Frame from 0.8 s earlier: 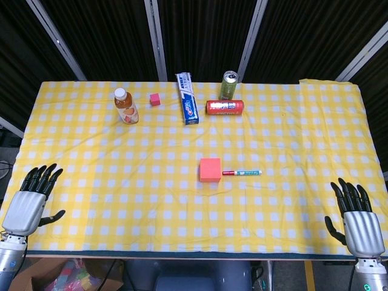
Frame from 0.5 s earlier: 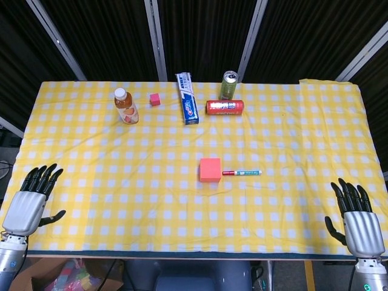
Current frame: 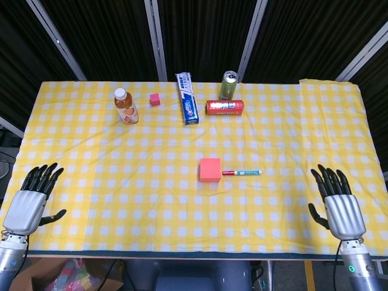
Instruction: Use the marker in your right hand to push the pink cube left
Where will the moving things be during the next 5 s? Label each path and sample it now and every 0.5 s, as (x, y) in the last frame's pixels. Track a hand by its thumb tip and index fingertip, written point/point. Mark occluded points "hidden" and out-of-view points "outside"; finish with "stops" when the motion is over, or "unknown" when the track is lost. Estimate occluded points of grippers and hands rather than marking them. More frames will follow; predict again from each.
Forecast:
large pink cube: (210, 170) (210, 170) (210, 170) (210, 170) (210, 170) (209, 169) (209, 169) (209, 169) (205, 169) (194, 170) (196, 169)
marker with red cap: (242, 173) (242, 173) (242, 173) (242, 173) (241, 175) (239, 175) (241, 170) (243, 166) (236, 169) (227, 168) (234, 167)
right robot hand: (310, 204)/(312, 169) (280, 186)/(278, 159) (258, 176)/(254, 156) (250, 178)/(247, 162) (247, 179)/(246, 169) (243, 177)/(243, 171) (246, 172)/(245, 167) (248, 169)/(248, 163) (241, 171)/(241, 165) (232, 171)/(232, 165) (239, 170)/(239, 164)

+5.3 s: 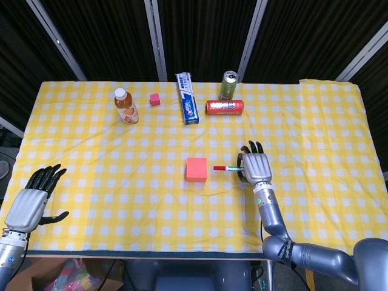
large pink cube: (196, 169) (191, 171) (179, 173) (178, 173) (175, 173) (164, 175) (154, 176) stops
marker with red cap: (233, 169) (222, 171) (209, 172) (219, 172) (212, 174) (194, 176) (185, 178) (197, 176) (233, 171) (250, 171) (249, 171)
right robot hand: (238, 172)/(238, 165) (226, 174)/(226, 168) (214, 175)/(214, 169) (224, 175)/(224, 169) (216, 176)/(216, 171) (199, 178)/(199, 173) (191, 180)/(190, 174) (202, 178)/(201, 172) (238, 173)/(238, 167) (256, 175)/(256, 165) (268, 178)/(266, 155)

